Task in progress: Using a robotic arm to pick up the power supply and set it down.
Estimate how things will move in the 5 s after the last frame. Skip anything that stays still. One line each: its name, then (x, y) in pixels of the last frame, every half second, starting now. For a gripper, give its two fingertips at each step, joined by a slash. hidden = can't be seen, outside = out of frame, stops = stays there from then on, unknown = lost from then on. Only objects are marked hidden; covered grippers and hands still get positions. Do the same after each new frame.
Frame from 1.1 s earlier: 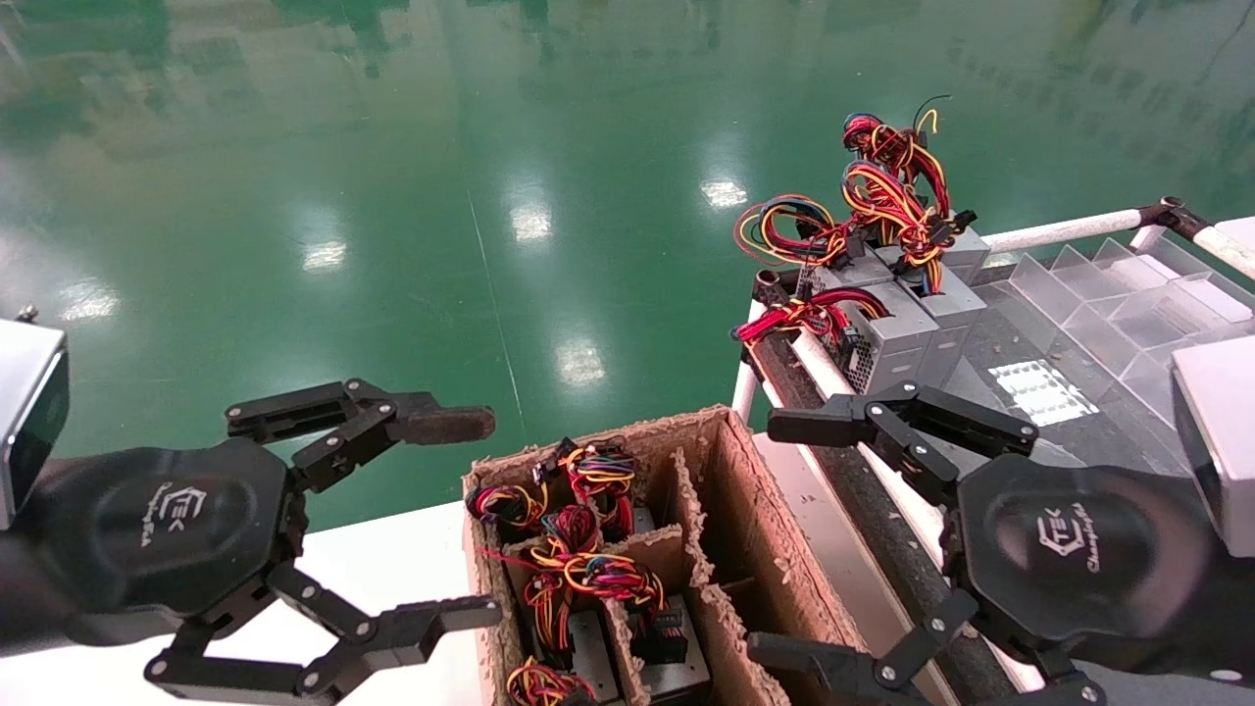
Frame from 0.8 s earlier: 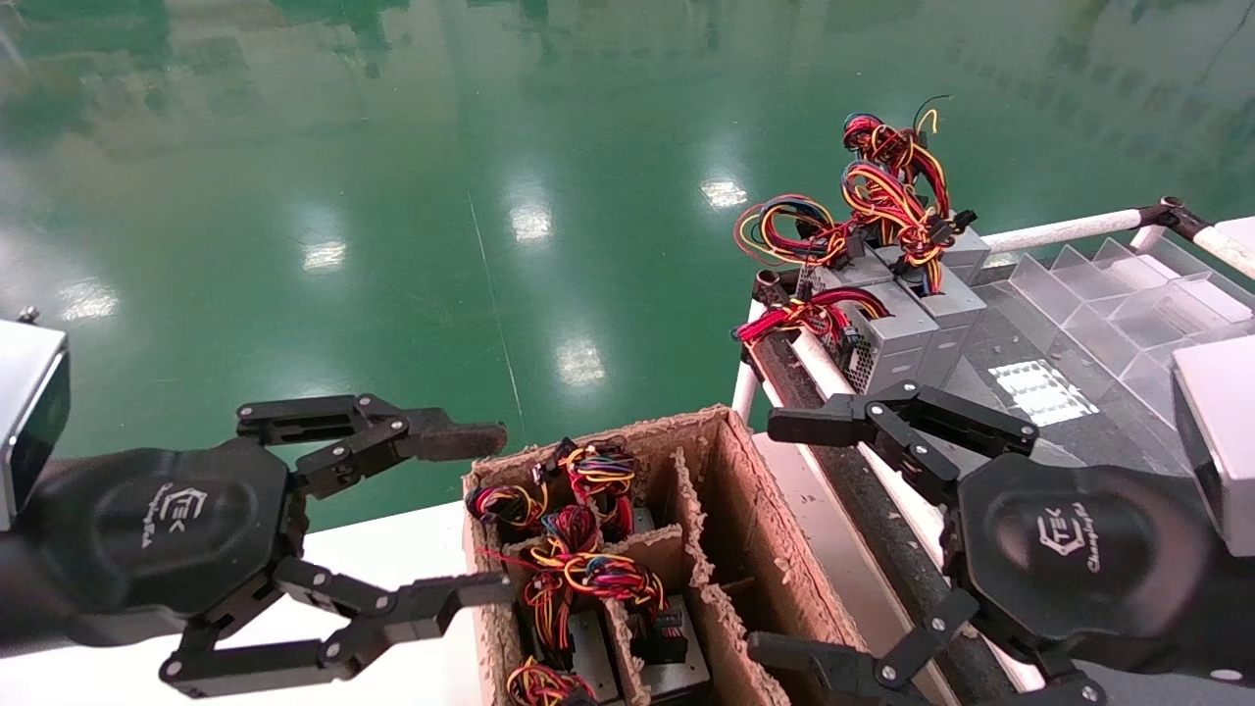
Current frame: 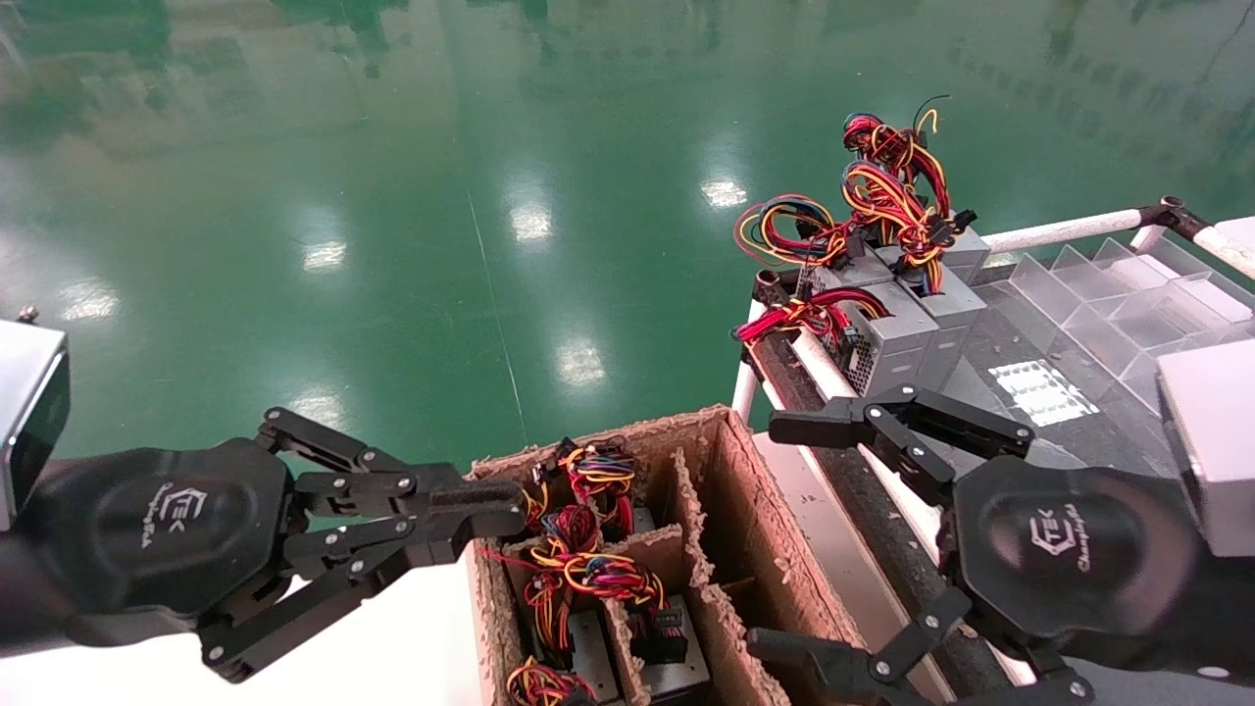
grey power supply with cables: (649, 631) (649, 631) (649, 631) (649, 631) (649, 631) (646, 626) (720, 556) (860, 430) (1001, 304) (1094, 302) (1058, 309)
robot's left gripper: (524, 529)/(521, 491) (524, 517)/(523, 501) (522, 541)/(519, 480) (508, 593)/(502, 440) (490, 629)/(484, 418) stops
robot's right gripper: (789, 646)/(796, 481) (717, 664)/(732, 533) (647, 656)/(667, 545) (626, 639)/(645, 554) (621, 615)/(631, 573) (622, 598)/(625, 583) (665, 495)/(668, 484) (841, 262)/(847, 253) (1086, 138)/(1095, 130) (1193, 146)/(1203, 139) (1147, 165)/(1156, 159)

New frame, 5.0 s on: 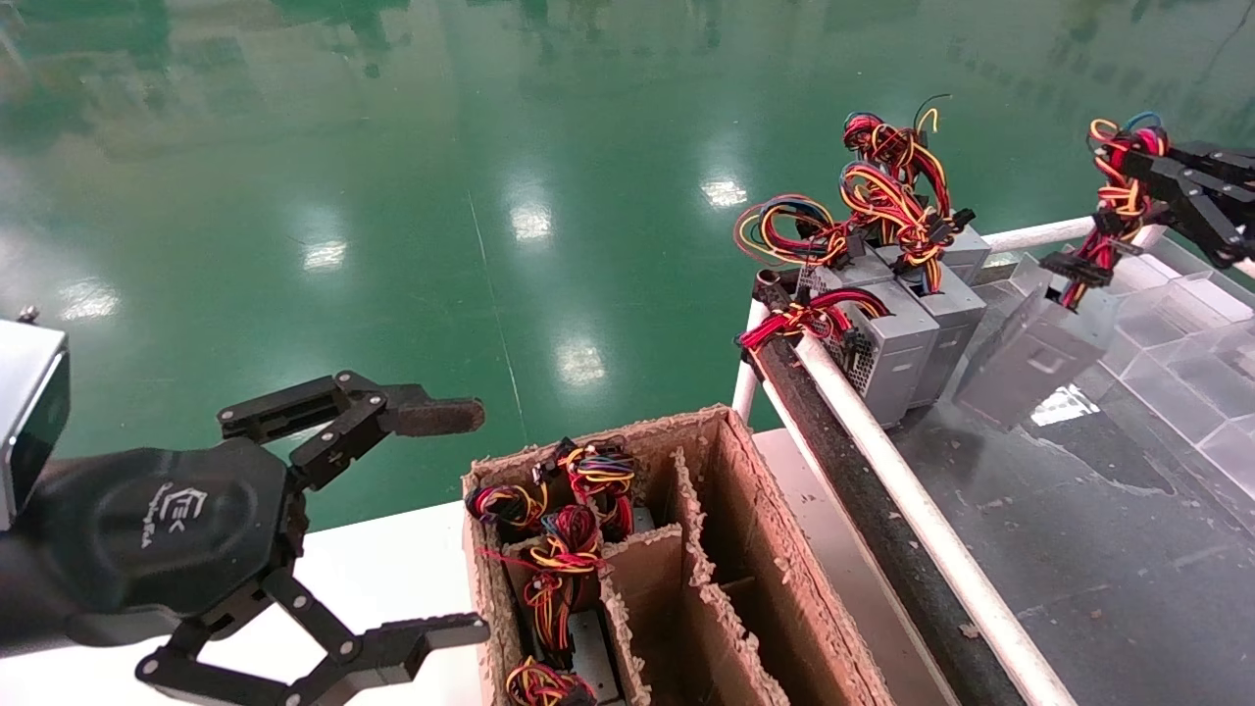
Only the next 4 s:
grey power supply with cables: (1055, 310) (1029, 301) (1006, 293) (996, 288) (987, 288) (981, 294) stops
robot's right gripper: (1142, 166)/(1151, 160) (1071, 170)/(1079, 165) (1028, 152)/(1036, 147) (1015, 150)/(1023, 145) (1006, 157)/(1015, 152) (995, 144)/(1021, 130) (986, 123)/(1040, 94) (945, 161)/(1010, 108) (878, 271)/(929, 190)

